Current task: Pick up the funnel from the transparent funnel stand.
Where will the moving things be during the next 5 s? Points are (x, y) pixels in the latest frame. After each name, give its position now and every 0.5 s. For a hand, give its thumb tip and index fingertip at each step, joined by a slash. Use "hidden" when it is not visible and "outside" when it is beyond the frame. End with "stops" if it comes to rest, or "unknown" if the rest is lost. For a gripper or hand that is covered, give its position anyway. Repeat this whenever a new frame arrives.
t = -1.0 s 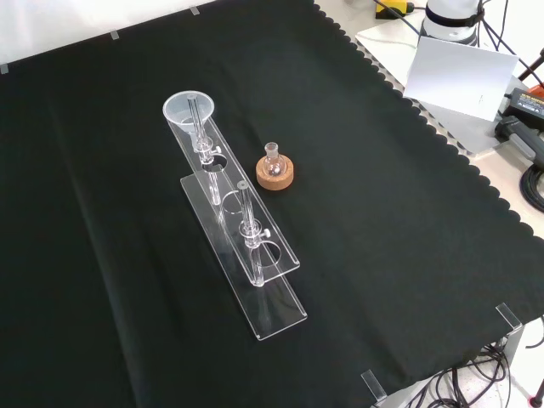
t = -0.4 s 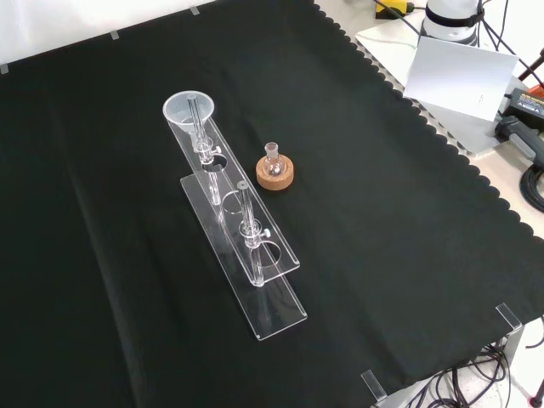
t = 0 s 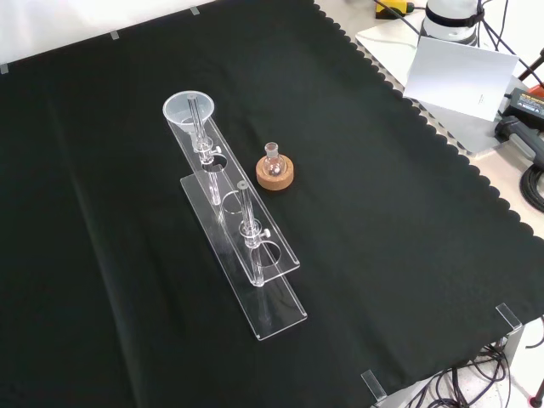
five-fingered robot hand: outside outside outside (204, 25)/(151, 20) (209, 46)/(147, 40) (224, 87)/(145, 83) (226, 99)/(147, 100) (227, 111)/(148, 116) (226, 115)/(148, 123) stops

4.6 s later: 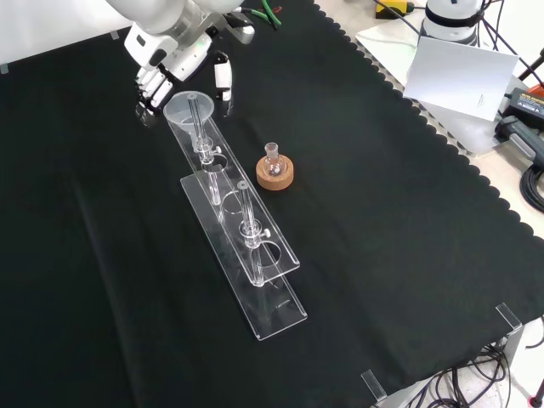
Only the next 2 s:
translucent plastic funnel: (190, 115) (190, 114) (194, 103) (204, 79) (213, 54)
five-fingered robot hand: (226, 115)/(148, 124) (223, 116)/(152, 124) (225, 109)/(158, 113) (234, 89)/(167, 88) (243, 69)/(177, 63)

